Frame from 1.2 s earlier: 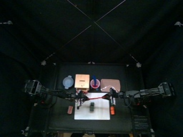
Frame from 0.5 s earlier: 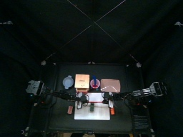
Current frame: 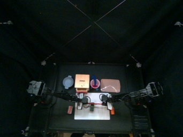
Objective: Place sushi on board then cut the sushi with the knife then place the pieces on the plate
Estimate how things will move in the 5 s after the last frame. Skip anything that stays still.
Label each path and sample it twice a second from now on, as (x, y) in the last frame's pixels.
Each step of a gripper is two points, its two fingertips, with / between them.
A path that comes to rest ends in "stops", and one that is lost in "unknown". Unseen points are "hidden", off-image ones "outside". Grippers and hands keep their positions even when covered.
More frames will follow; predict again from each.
red toy knife: (96, 104) (96, 104) (96, 103) (95, 103) (95, 106) (95, 106) (95, 106) (94, 108) (94, 109) stops
left gripper: (89, 103)/(89, 104) (89, 103)/(89, 104) (89, 102)/(89, 103) (89, 102)/(88, 104) (88, 105)/(88, 106) (88, 105)/(88, 106) (89, 105)/(89, 106) (88, 107)/(88, 108) (88, 108)/(88, 110) stops
right gripper: (102, 104)/(102, 105) (102, 104)/(102, 105) (101, 102)/(101, 104) (100, 103)/(101, 104) (100, 106)/(100, 107) (100, 106)/(100, 107) (99, 105)/(99, 107) (99, 107)/(100, 108) (99, 109)/(100, 110) stops

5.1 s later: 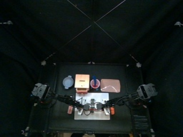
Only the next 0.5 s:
red toy knife: (94, 110) (95, 106)
right gripper: (98, 109)/(99, 110) (100, 105)/(100, 106)

